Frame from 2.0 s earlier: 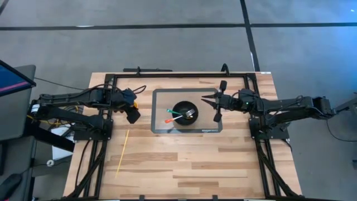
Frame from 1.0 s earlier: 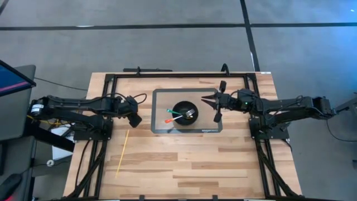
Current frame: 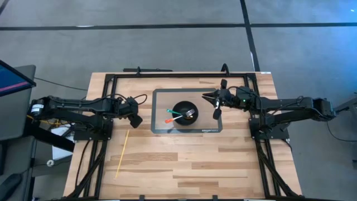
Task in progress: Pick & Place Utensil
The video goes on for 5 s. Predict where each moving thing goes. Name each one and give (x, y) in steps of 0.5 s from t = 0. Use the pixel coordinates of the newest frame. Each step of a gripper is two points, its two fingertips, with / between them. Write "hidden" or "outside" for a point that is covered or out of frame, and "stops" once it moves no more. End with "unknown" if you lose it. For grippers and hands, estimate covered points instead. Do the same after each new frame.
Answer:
yellow plastic cup: hidden hidden (144, 103) (155, 94) (160, 85) (160, 89) (158, 92) stops
robot's left gripper: (135, 110)/(137, 113) (137, 111)/(137, 111) (148, 107)/(148, 107) (152, 94)/(152, 94) (158, 88)/(158, 88) (161, 90)/(161, 90) (160, 93)/(160, 94) (160, 93)/(160, 94) (160, 95)/(160, 95) stops

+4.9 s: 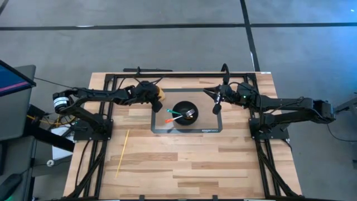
yellow straw: (122, 154) (122, 154) (122, 154) (122, 154) (122, 154) (119, 154) (115, 154) (114, 153) (131, 145) (152, 128) (156, 115)
robot's left gripper: (159, 95)/(161, 97) (158, 89)/(161, 92) (160, 97)/(162, 101) (144, 117)/(146, 121) (129, 130)/(132, 133) (123, 132)/(127, 134) (125, 132)/(126, 133) (127, 131)/(127, 131) (146, 126)/(146, 126) (161, 120)/(161, 120) (163, 102)/(163, 102)

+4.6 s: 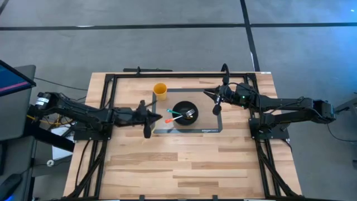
yellow straw: (156, 124) (157, 112) (157, 100) (157, 87) (157, 90) (157, 93) stops
robot's left gripper: (162, 117)/(162, 117) (162, 100)/(162, 100) (156, 85)/(156, 85) (152, 82)/(152, 82) (152, 84)/(153, 85) (153, 88)/(153, 88) (153, 88)/(153, 88) (155, 87)/(157, 89) (154, 85)/(156, 88) (150, 86)/(152, 89) (146, 92)/(148, 95)

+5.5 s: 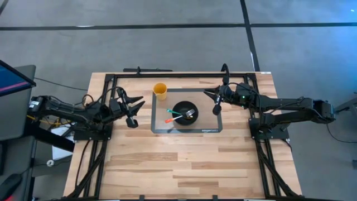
robot's left gripper: (143, 97)/(145, 101) (140, 121)/(139, 126) (141, 123)/(140, 127) (132, 124)/(130, 129) (134, 127)/(132, 131) (134, 127)/(133, 131) (135, 128)/(134, 132) (137, 129)/(136, 133) stops
robot's right gripper: (203, 92)/(204, 90) (203, 92)/(204, 90) (203, 92)/(204, 90) (203, 92)/(204, 90) (203, 92)/(204, 90) (204, 92)/(204, 90) (204, 92)/(204, 90) (204, 92)/(204, 90) (203, 94)/(203, 93) (215, 96)/(216, 94) (227, 99)/(227, 97)

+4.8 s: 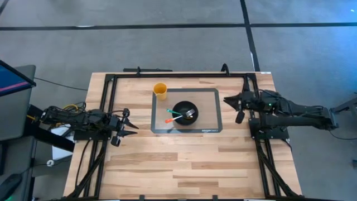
robot's right gripper: (224, 100)/(224, 99) (227, 100)/(228, 98) (222, 106)/(223, 105) (220, 114)/(220, 112) (220, 117)/(220, 116) stops

